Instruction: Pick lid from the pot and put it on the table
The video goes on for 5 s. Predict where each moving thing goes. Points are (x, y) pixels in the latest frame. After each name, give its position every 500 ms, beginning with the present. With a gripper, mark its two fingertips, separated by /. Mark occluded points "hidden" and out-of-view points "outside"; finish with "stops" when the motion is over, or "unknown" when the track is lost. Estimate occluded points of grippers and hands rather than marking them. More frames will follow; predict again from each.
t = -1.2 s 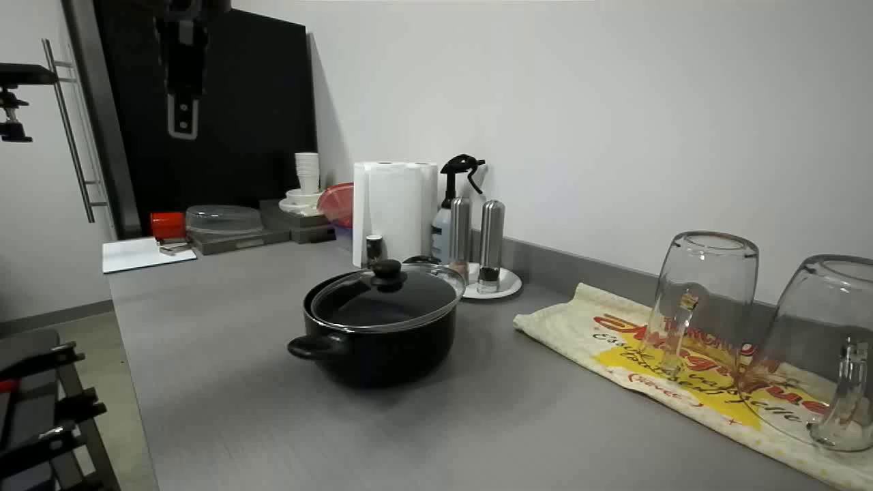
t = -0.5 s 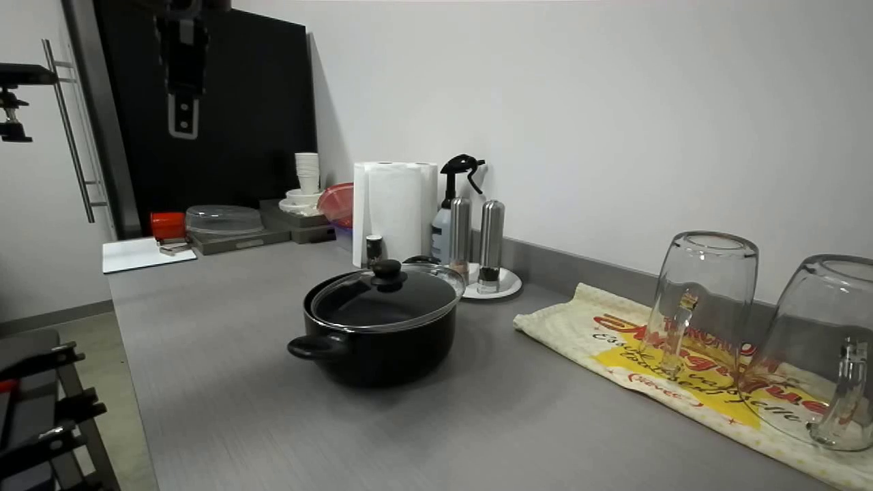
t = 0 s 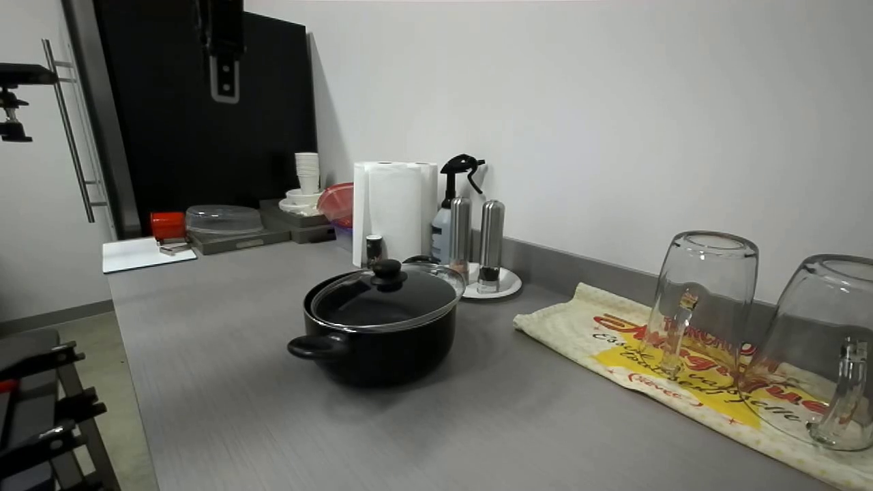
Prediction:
gripper: (226, 97)/(218, 85) (335, 74)/(311, 77) (381, 152)/(356, 158) (386, 209)/(363, 209) (393, 232)/(370, 231) (386, 256)/(363, 252) (388, 247)/(365, 244) (391, 255)/(368, 251) (388, 271)/(365, 265) (394, 267)/(371, 261) (389, 277)/(377, 272)

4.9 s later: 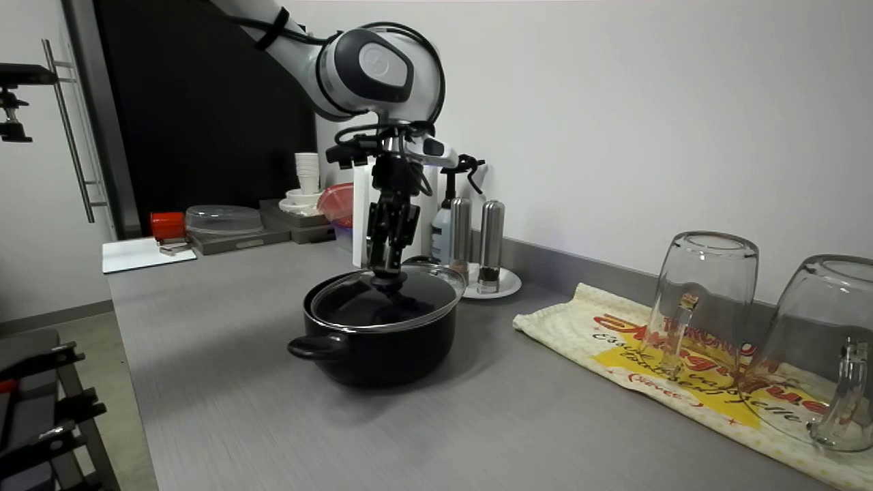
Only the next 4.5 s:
glass lid with black knob: (387, 296) (387, 287) (385, 262) (359, 199) (318, 194) (283, 236) (278, 287) (283, 284) (281, 290) (278, 296)
gripper: (391, 274)/(375, 268) (389, 277)/(378, 272) (386, 244)/(374, 241) (362, 178)/(350, 178) (321, 169)/(307, 169) (287, 225)/(271, 225) (286, 272)/(270, 271) (291, 267)/(278, 263) (285, 279)/(273, 274) (282, 284)/(271, 280)

